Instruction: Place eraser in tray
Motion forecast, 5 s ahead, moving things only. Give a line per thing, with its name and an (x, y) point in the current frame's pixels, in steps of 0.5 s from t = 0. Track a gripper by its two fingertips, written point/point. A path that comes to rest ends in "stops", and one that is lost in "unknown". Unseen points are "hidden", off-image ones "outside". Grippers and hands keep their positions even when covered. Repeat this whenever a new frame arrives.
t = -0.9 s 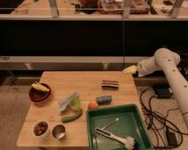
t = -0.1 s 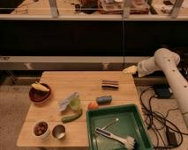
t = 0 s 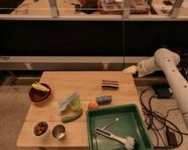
black striped eraser: (110, 85) (110, 85) (110, 85) (110, 85) (110, 85) (110, 85) (110, 85) (110, 85) (110, 85) (111, 84) (114, 80)
robot's right gripper: (138, 76)/(124, 74) (138, 76)/(124, 74) (138, 76)/(124, 74) (134, 74)/(120, 76) (129, 73)/(115, 77) (126, 75)/(113, 81) (120, 78)/(109, 88) (115, 79)/(107, 90) (114, 81)/(106, 90) (112, 84)/(110, 88) (116, 78)/(115, 78)

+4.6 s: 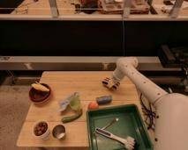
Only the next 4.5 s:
black striped eraser: (111, 84) (115, 79) (119, 73) (121, 79) (125, 95) (129, 106) (128, 110) (128, 121) (127, 127) (125, 128)
robot's right gripper: (113, 84)/(111, 85) (117, 77)/(117, 77) (119, 76)/(118, 76) (121, 81)/(120, 82) (126, 98)/(125, 98) (130, 108)/(129, 109) (129, 112)/(128, 113) (131, 124)/(129, 127) (133, 124)/(124, 136) (134, 122)/(121, 137)

